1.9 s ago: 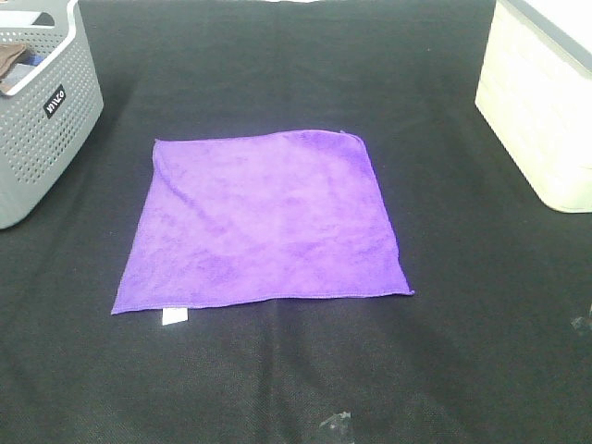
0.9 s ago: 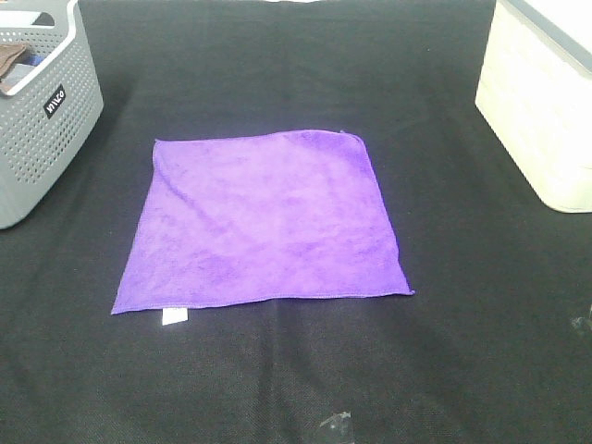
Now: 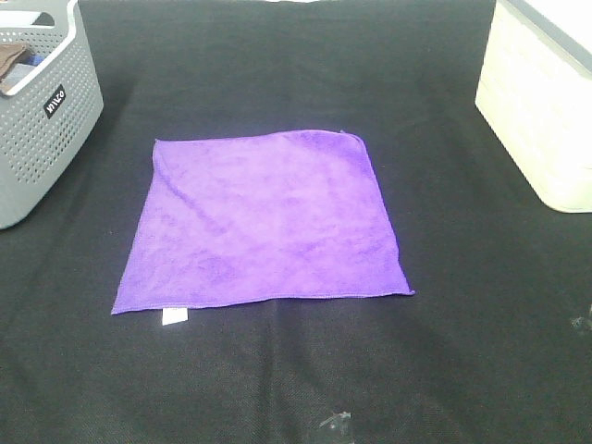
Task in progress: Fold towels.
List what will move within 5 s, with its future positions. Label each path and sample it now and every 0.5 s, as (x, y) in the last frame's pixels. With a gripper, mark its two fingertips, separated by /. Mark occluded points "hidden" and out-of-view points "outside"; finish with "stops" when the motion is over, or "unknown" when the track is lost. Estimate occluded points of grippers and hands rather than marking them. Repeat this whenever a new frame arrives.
left gripper: outside outside outside outside outside (143, 253)/(63, 261) (145, 263)/(65, 273) (147, 276)/(67, 287) (163, 275)/(85, 286) (222, 263)/(146, 271) (248, 257)/(173, 265)
right gripper: outside outside outside outside outside (417, 228)/(491, 250) (403, 231)/(471, 255) (385, 235)/(446, 261) (376, 233)/(433, 262) (340, 240)/(397, 263) (331, 253)/(381, 264)

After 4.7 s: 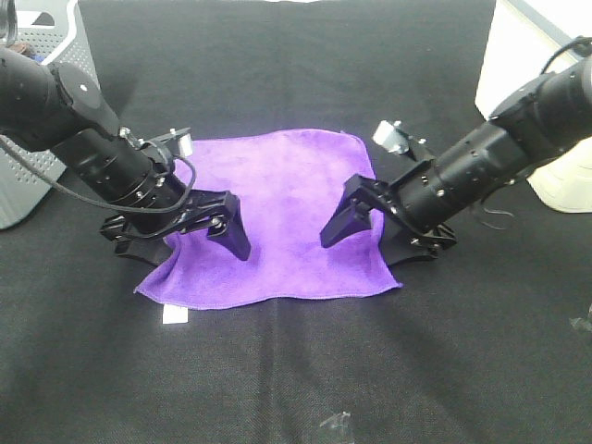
purple towel: (270, 220) (271, 220) (273, 220) (264, 227) (254, 233) (254, 224) (258, 208) (259, 197) (259, 198) stops
left gripper: (246, 259)/(171, 265) (244, 260)/(179, 265) (218, 271)/(200, 269) (183, 279)/(170, 277) (147, 287)/(140, 285) (151, 251)/(146, 250) (170, 201)/(165, 200) (184, 172)/(179, 171) (184, 176)/(168, 175) (172, 192)/(124, 191) (169, 192)/(122, 195)
right gripper: (324, 244)/(382, 264) (336, 258)/(378, 265) (355, 268)/(367, 269) (357, 265)/(370, 267) (360, 262)/(374, 266) (360, 229)/(372, 233) (359, 186)/(369, 189) (356, 167)/(364, 170) (352, 175)/(367, 178) (347, 178)/(383, 183) (350, 175)/(390, 184)

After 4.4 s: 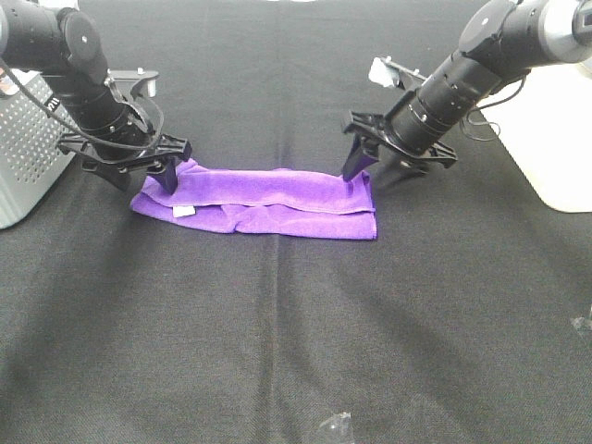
purple towel: (260, 202) (260, 202) (260, 202) (260, 202) (268, 202) (273, 203) (265, 198) (271, 187) (293, 193) (306, 193) (306, 192)
left gripper: (172, 192)/(125, 190) (170, 192)/(123, 194) (167, 191)/(120, 199) (167, 191)/(121, 203) (203, 192)/(157, 203) (221, 194)/(179, 203) (185, 190)/(175, 191) (207, 152)/(201, 152) (278, 160)/(271, 160) (383, 165)/(340, 169) (369, 132)/(322, 135)
right gripper: (346, 179)/(381, 183) (350, 176)/(389, 184) (354, 173)/(396, 184) (357, 170)/(403, 185) (357, 171)/(404, 186) (357, 172)/(404, 187) (357, 172)/(404, 187) (357, 172)/(405, 187) (377, 136)/(427, 150) (399, 80)/(453, 92) (404, 69)/(459, 80)

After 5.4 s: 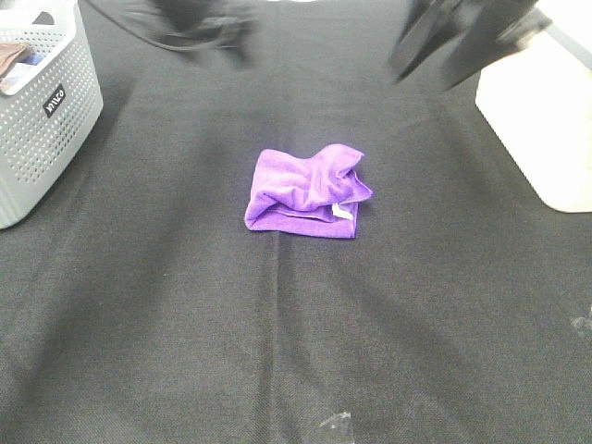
left gripper: (250, 65)/(196, 61) (198, 78)/(143, 65) (200, 75)/(144, 62) (199, 75)/(144, 62) (199, 76)/(144, 62) (199, 76)/(144, 62) outside outside outside outside outside
right gripper: (394, 79)/(444, 88) (303, 126)/(323, 133) (293, 190)/(316, 193) (300, 172)/(320, 176) (306, 155)/(323, 160) (312, 141)/(326, 146) outside outside outside outside outside

